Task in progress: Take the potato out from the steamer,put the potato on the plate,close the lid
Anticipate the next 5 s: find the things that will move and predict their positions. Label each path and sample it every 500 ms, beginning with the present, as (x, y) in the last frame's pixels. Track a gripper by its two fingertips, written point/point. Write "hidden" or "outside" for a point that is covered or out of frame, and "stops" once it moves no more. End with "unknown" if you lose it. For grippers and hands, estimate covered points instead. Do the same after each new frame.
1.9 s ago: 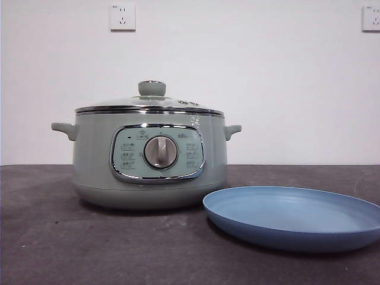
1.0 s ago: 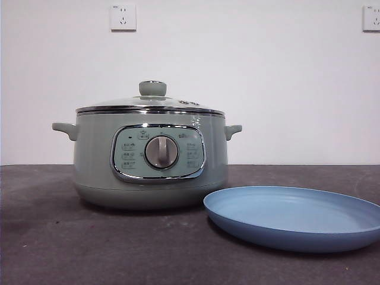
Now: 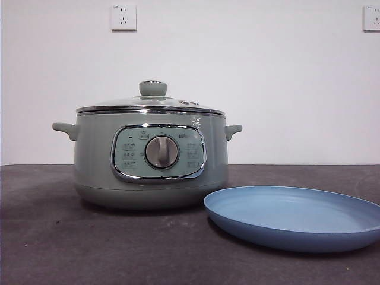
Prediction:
glass steamer lid with knob: (150, 103) (150, 103) (150, 103) (150, 103) (150, 103) (150, 103) (148, 92) (122, 41) hidden hidden hidden
left gripper: outside (71, 15)/(95, 0) (124, 59)/(157, 43) (135, 90)/(169, 82) (140, 97)/(174, 92) (146, 96)/(171, 93) (145, 83)/(165, 80) outside outside outside outside
right gripper: outside outside outside outside outside outside outside (297, 0)/(321, 35) (231, 1)/(266, 44) (147, 59)/(194, 86) (128, 129)/(172, 137)

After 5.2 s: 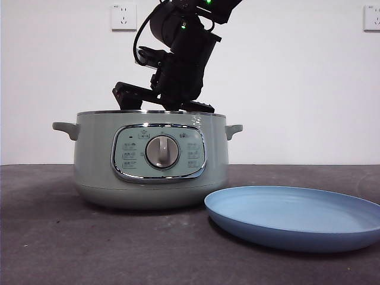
glass steamer lid with knob: hidden hidden hidden hidden hidden (88, 1) (110, 31) (147, 81) (148, 95) (151, 100) (151, 102)
orange-brown potato: hidden (159, 68) (251, 14) (291, 145) (297, 190) (299, 201) stops
left gripper: outside outside outside outside outside outside outside (144, 70)/(166, 68) (146, 85)/(167, 83) (148, 92)/(169, 90) (148, 95)/(169, 94)
right gripper: (131, 148)/(172, 153) (140, 62)/(178, 70) (228, 2)/(276, 3) (263, 137)/(310, 130) (269, 182)/(314, 177) (265, 179)/(318, 181) outside outside outside outside outside

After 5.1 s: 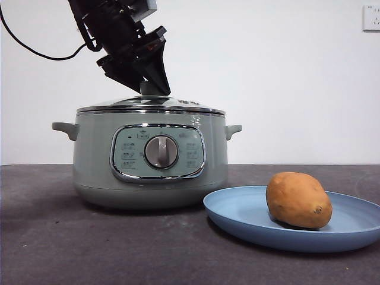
left gripper: (148, 96)/(169, 94) (142, 96)/(175, 89) (124, 38)/(159, 21) outside outside outside outside outside outside outside outside

